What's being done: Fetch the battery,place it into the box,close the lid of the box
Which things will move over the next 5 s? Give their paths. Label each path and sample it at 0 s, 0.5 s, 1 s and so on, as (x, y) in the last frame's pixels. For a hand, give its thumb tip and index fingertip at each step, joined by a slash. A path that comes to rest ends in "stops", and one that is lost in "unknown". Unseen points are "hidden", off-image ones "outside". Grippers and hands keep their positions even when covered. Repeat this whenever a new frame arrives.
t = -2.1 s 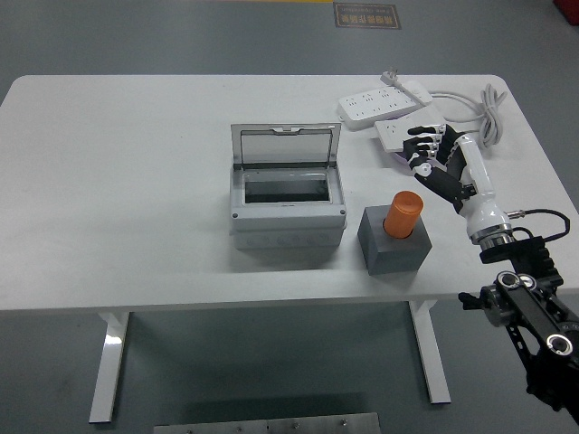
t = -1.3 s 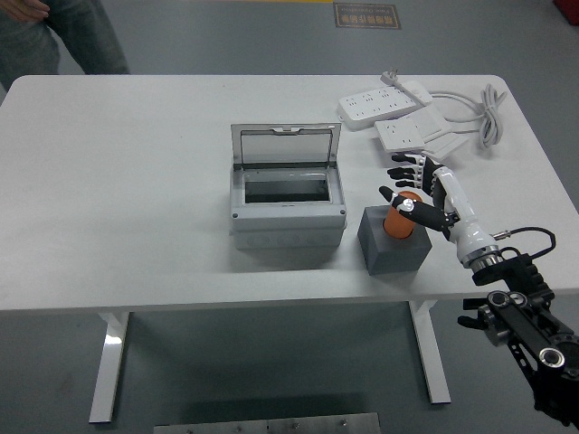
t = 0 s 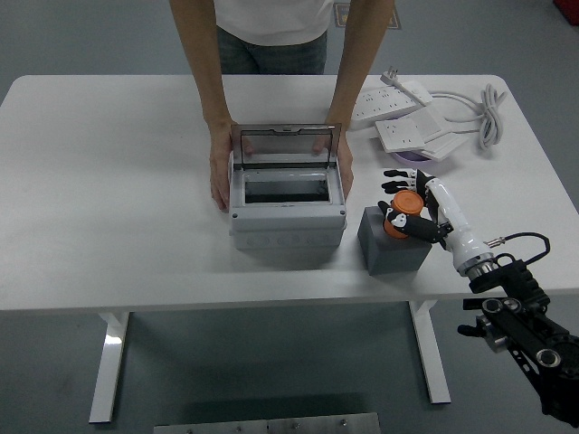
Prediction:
orange cylindrical battery: (403, 214) (404, 213) (404, 215) (409, 215) (410, 204) (405, 171) (372, 156) (336, 160) (303, 169) (286, 173) (284, 175)
black and white robot hand: (379, 202)/(385, 174) (382, 199)/(384, 175) (387, 196)/(383, 193) (388, 192)/(383, 189) (387, 182)/(381, 179) (377, 154)/(372, 152) (340, 151)/(337, 147) (308, 161)/(305, 155) (274, 170)/(270, 163) (257, 173)/(253, 166) (254, 175)/(250, 169)

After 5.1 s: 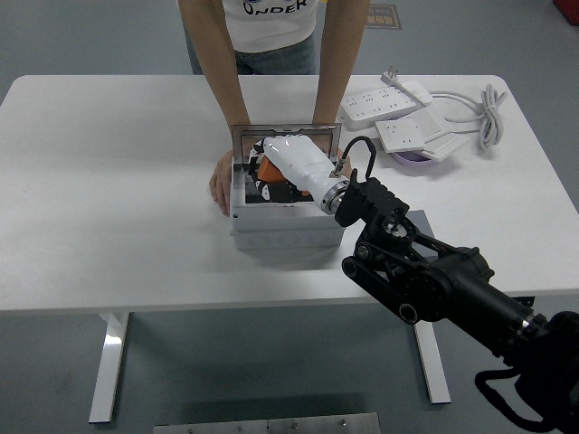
orange cylindrical battery: (283, 175) (292, 179) (295, 179) (296, 180) hidden hidden hidden hidden hidden hidden hidden
black and white robot hand: (253, 175)/(250, 169) (262, 178)/(259, 173) (264, 179)/(259, 170) (260, 187)/(258, 165) (268, 193)/(271, 163) (292, 180)/(296, 152) (296, 142)/(303, 114) (283, 95)/(294, 65) (264, 84)/(280, 61) (253, 106)/(271, 93) (248, 128)/(266, 116)

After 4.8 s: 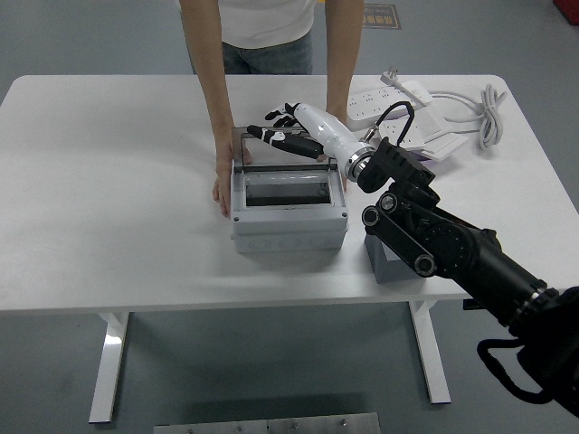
transparent hinged box lid: (287, 148) (287, 148) (287, 149) (287, 150) (287, 154) (287, 158) (287, 169) (289, 183) (289, 189) stops
black and white robot hand: (248, 128)/(266, 118) (249, 128)/(267, 114) (250, 138)/(268, 123) (251, 144)/(269, 127) (253, 148)/(273, 130) (258, 158)/(278, 141) (261, 172)/(283, 156) (267, 178)/(289, 163) (291, 162)/(313, 154) (332, 144)/(353, 142) (373, 117)/(389, 118)
human hand on the left: (248, 163)/(228, 216) (248, 163)/(228, 216) (248, 163)/(228, 216) (248, 163)/(228, 216) (248, 163)/(228, 216) (248, 162)/(228, 216) (248, 162)/(228, 215) (249, 163)/(229, 214) (169, 73)/(158, 97) (45, 37)/(56, 50) outside
human hand on the right: (320, 160)/(345, 191) (320, 160)/(345, 191) (320, 160)/(345, 191) (320, 160)/(345, 191) (320, 160)/(345, 191) (320, 160)/(345, 191) (321, 159)/(346, 192) (322, 158)/(346, 192) (299, 130)/(324, 158) outside outside

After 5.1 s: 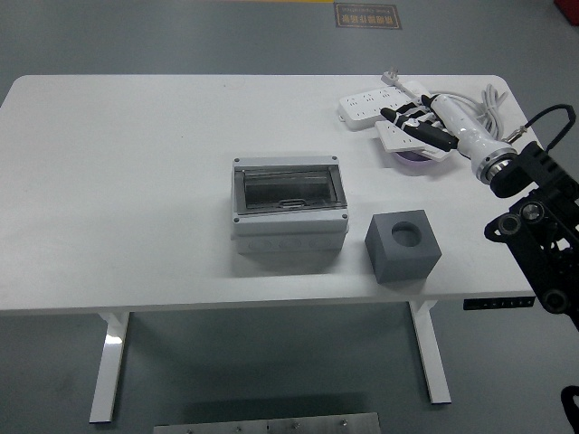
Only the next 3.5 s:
black and white robot hand: (381, 111)/(396, 112) (437, 145)/(431, 109) (468, 126)/(468, 116) (451, 138)/(459, 122) (427, 149)/(434, 130) (420, 156)/(426, 131) (430, 158)/(445, 125) (439, 151)/(462, 117)

